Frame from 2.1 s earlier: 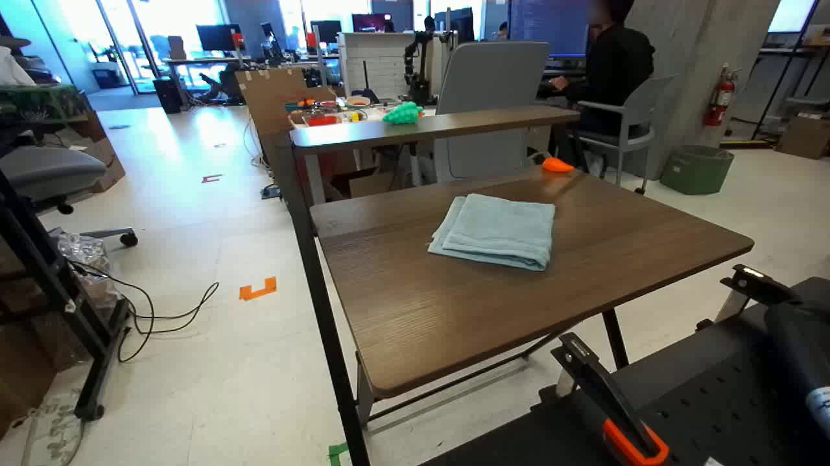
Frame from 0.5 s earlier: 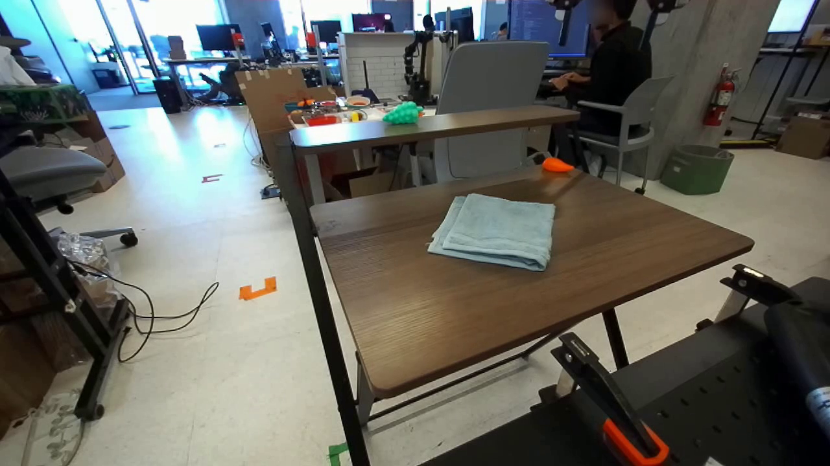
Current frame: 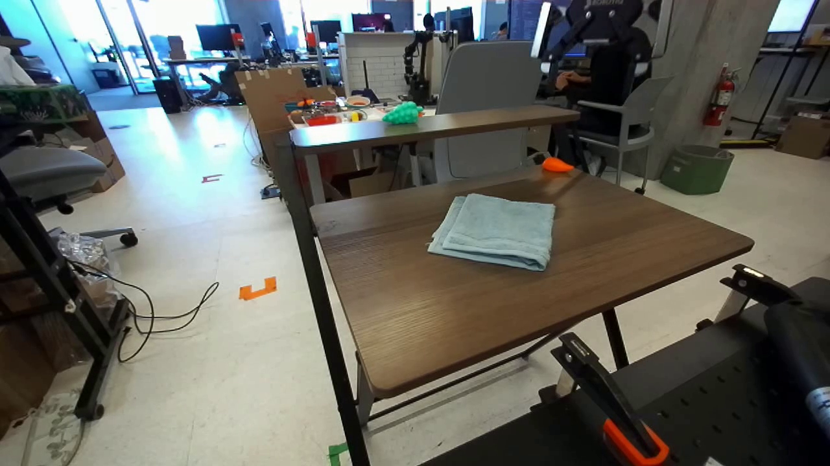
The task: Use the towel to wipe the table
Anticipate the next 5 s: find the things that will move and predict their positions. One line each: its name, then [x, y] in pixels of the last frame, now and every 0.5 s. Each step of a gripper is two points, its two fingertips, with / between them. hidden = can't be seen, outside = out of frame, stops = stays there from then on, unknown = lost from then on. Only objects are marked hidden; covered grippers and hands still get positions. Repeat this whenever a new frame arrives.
gripper: [623, 100]/[554, 98] [558, 193]/[507, 186] [548, 210]/[502, 201] [543, 216]/[499, 206] [519, 214]/[476, 202] [529, 217]/[488, 204] [538, 216]/[498, 203] [552, 216]/[513, 204] [556, 215]/[516, 204] [548, 213]/[509, 200] [548, 232]/[508, 218]

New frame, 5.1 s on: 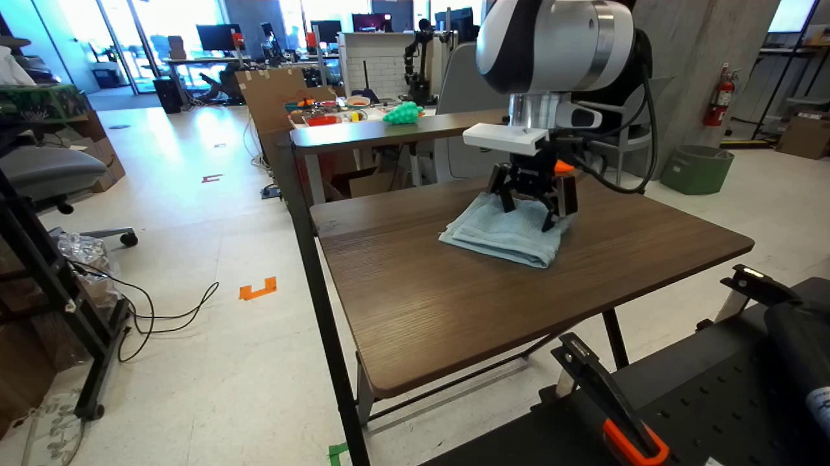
light blue folded towel: [510, 229] [523, 210] [543, 196] [547, 204] [540, 224] [530, 253] [519, 285] [481, 307] [449, 280] [441, 267] [423, 259]
gripper: [548, 235]/[509, 222] [552, 225]/[523, 211] [573, 209]/[553, 197] [583, 213]/[551, 205] [574, 228]/[530, 222] [566, 253]/[512, 251] [554, 276]/[494, 276] [511, 294]/[449, 292] [485, 274]/[431, 265] [482, 267]/[430, 257] [462, 265]/[414, 250]

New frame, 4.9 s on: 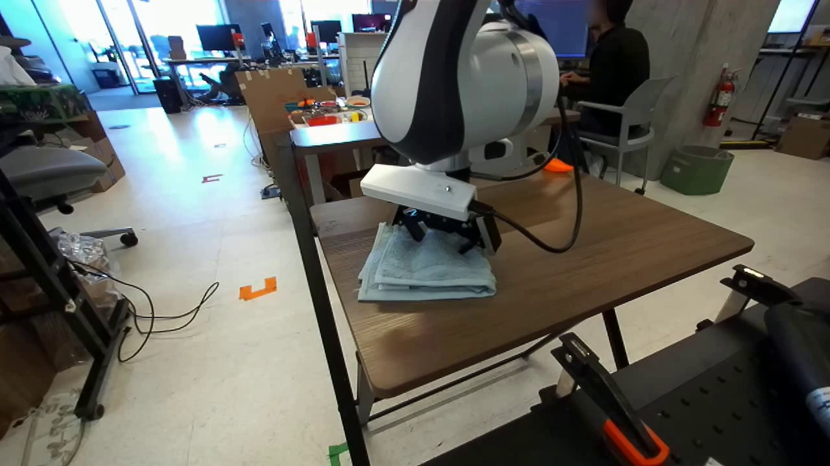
light blue folded towel: [427, 261] [402, 244] [382, 227] [398, 214] [447, 201] [422, 210] [358, 235] [338, 247] [352, 246] [418, 228] [466, 215]
gripper: [466, 266]/[418, 252] [437, 253]/[396, 233] [422, 239]/[388, 214] [437, 228]/[410, 202] [482, 216]/[457, 190] [474, 217]/[444, 192] [377, 255]/[338, 227] [331, 281]/[285, 251] [392, 245]/[356, 215] [456, 225]/[426, 197] [513, 214]/[486, 186]

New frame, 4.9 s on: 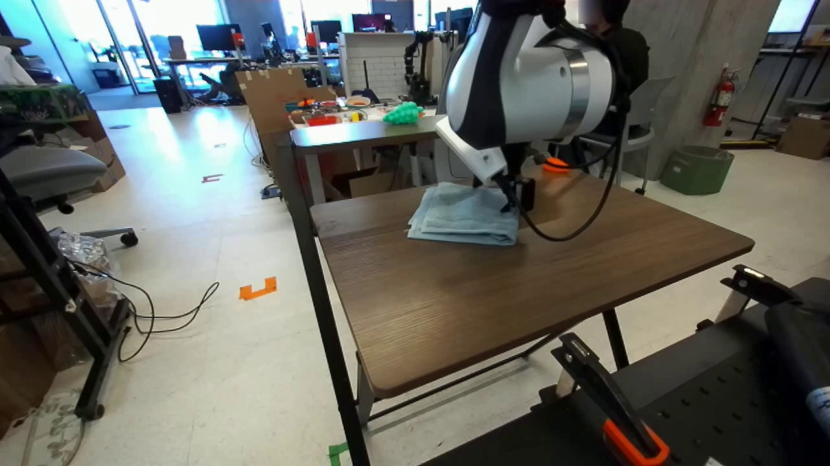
light blue folded towel: [467, 215] [465, 215] [463, 216] [462, 216] [461, 212] [478, 200] [498, 201] [504, 202] [512, 199] [554, 191] [585, 195]
gripper: [504, 215]/[476, 186] [507, 215]/[479, 186] [491, 188]/[459, 158] [497, 208]/[462, 183] [484, 238]/[454, 214] [504, 221]/[479, 197] [523, 224]/[495, 203] [531, 226]/[502, 205] [533, 221]/[506, 201] [575, 215]/[552, 196] [614, 218]/[580, 201]

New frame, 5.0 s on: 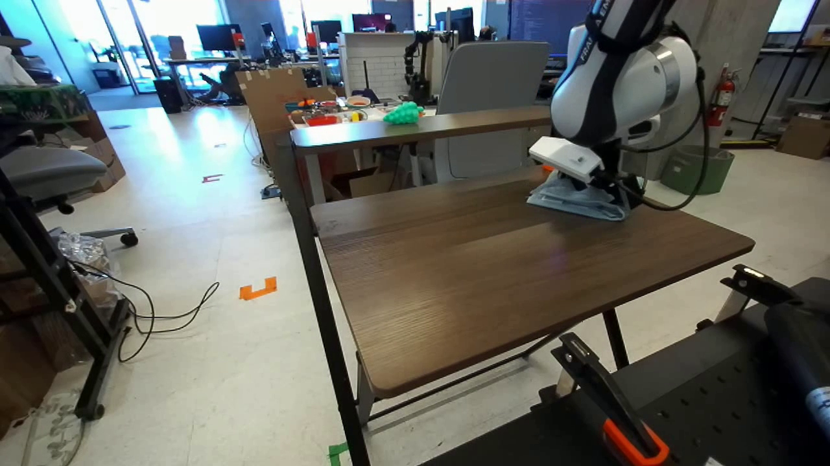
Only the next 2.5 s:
light blue folded towel: [585, 195] [640, 208] [644, 229] [613, 235] [563, 238] [537, 243]
gripper: [614, 218]/[580, 201] [674, 225]/[625, 208] [690, 253]/[631, 238] [658, 260]/[599, 246] [594, 264]/[540, 250] [568, 273]/[513, 259]

